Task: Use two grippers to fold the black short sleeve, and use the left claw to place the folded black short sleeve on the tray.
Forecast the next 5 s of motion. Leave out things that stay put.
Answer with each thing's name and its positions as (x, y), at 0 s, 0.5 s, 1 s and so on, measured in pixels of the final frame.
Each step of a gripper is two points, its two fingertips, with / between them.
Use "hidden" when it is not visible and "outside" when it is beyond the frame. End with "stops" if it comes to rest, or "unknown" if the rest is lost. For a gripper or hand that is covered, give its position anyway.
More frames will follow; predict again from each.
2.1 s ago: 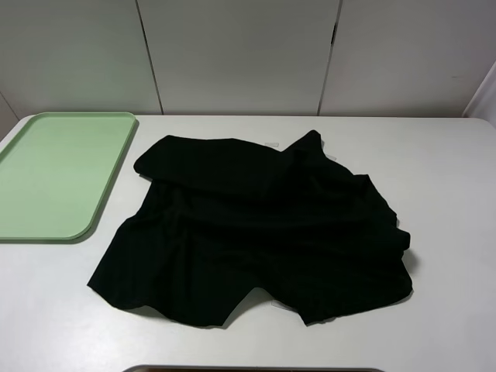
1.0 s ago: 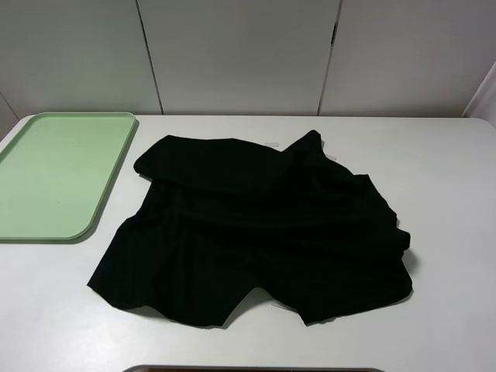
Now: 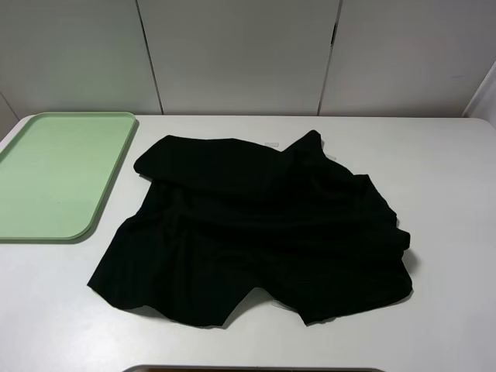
left gripper: outside outside outside (82, 220)/(69, 143) (129, 230)/(126, 165) (142, 231)/(146, 173) (144, 232)/(148, 177) (144, 226)/(147, 174) (148, 231)/(150, 181) (152, 236)/(154, 191) (156, 239)/(157, 203)
right gripper: outside outside (431, 163)/(465, 147) (379, 196)/(407, 172) (390, 212)/(399, 172) (423, 224)/(412, 172) (412, 243)/(402, 192) (396, 255)/(387, 204) (383, 260)/(377, 217) (377, 261)/(372, 231) (377, 258)/(374, 246)

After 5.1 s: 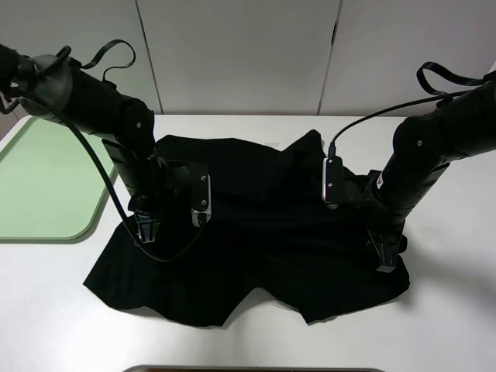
black short-sleeve shirt: (253, 231) (253, 231) (253, 231) (253, 230) (254, 222) (256, 210) (261, 186) (267, 137) (270, 86) (268, 66) (271, 68)
left gripper: (157, 239)/(158, 205) (158, 236)/(159, 214) (160, 233)/(160, 224) (160, 229)/(160, 224) (154, 215)/(154, 210) (145, 196)/(145, 191) (124, 161)/(124, 156) (99, 96)/(99, 90) (82, 28)/(82, 22) outside outside
right gripper: (377, 257)/(374, 248) (376, 257)/(375, 249) (376, 256)/(375, 250) (375, 254)/(374, 249) (384, 242)/(383, 236) (399, 227)/(398, 221) (424, 198)/(423, 193) (447, 124)/(446, 118) (468, 60)/(468, 54) outside outside

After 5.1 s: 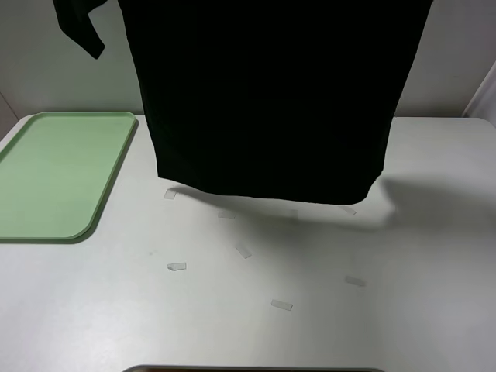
black short-sleeve shirt: (271, 68) (264, 68) (271, 79) (278, 100) (273, 121) (281, 128) (286, 134) (294, 149) (302, 164) (310, 179) (311, 190)
left gripper: outside outside outside outside outside (109, 25)/(104, 21) (159, 64)/(154, 62) (175, 87)/(170, 86) (191, 111)/(186, 110) (206, 134)/(201, 134) (203, 153)/(196, 151)
right gripper: outside outside outside outside outside outside (414, 45)/(419, 44) (421, 67)/(425, 66) (427, 90)/(432, 89) (433, 112)/(438, 111) (430, 134)/(447, 126)

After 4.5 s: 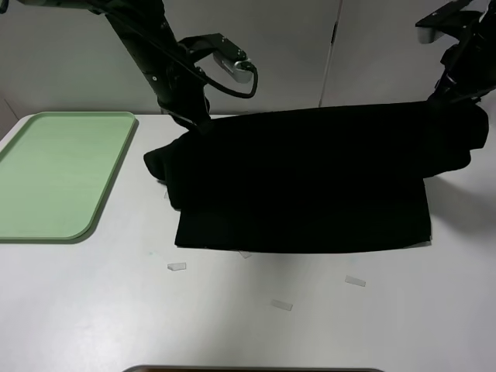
black short-sleeve shirt: (310, 178) (311, 189) (309, 198) (307, 202) stops
left gripper: (206, 133)/(201, 133) (203, 152)/(196, 150) (203, 166)/(183, 151) (205, 161)/(167, 134) (205, 150)/(163, 124) outside outside outside outside outside outside
right gripper: (433, 111)/(438, 111) (430, 133)/(447, 125) (429, 147)/(464, 129) (428, 143)/(479, 119) (422, 121)/(478, 105) (416, 95)/(479, 93) (414, 88)/(479, 89) stops

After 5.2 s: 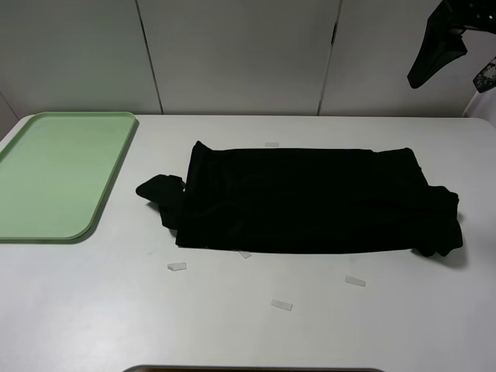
black short-sleeve shirt: (307, 202) (307, 202) (307, 202) (307, 202) (307, 202) (307, 202) (308, 201) (315, 201) (343, 193) (374, 183) (376, 182)
right gripper: (413, 87)/(480, 91) (413, 88)/(480, 92) (408, 146)/(473, 144) (406, 174)/(463, 177) (408, 195)/(451, 197) (415, 202)/(438, 202) (421, 202)/(429, 203) (424, 200)/(429, 201) (449, 177)/(455, 177) (478, 148)/(483, 149) (468, 142)/(474, 142)

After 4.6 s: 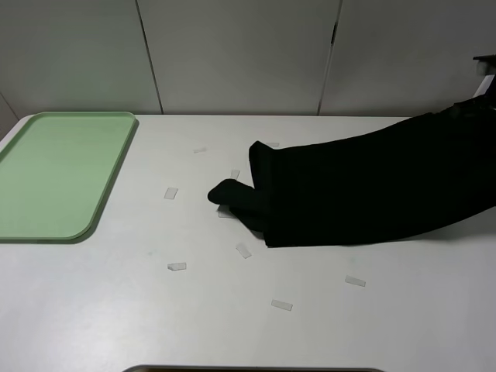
black short-sleeve shirt: (380, 181) (374, 182) (368, 184) (358, 188) (343, 192) stops
right gripper: (484, 143)/(489, 143) (464, 141)/(470, 142) (442, 144)/(448, 145) (412, 160)/(417, 160) (366, 160)/(403, 150) (372, 131)/(425, 109) (424, 163)/(486, 152) (405, 200)/(449, 197) (412, 208)/(441, 206) (450, 201)/(468, 199) (489, 195)/(494, 192)

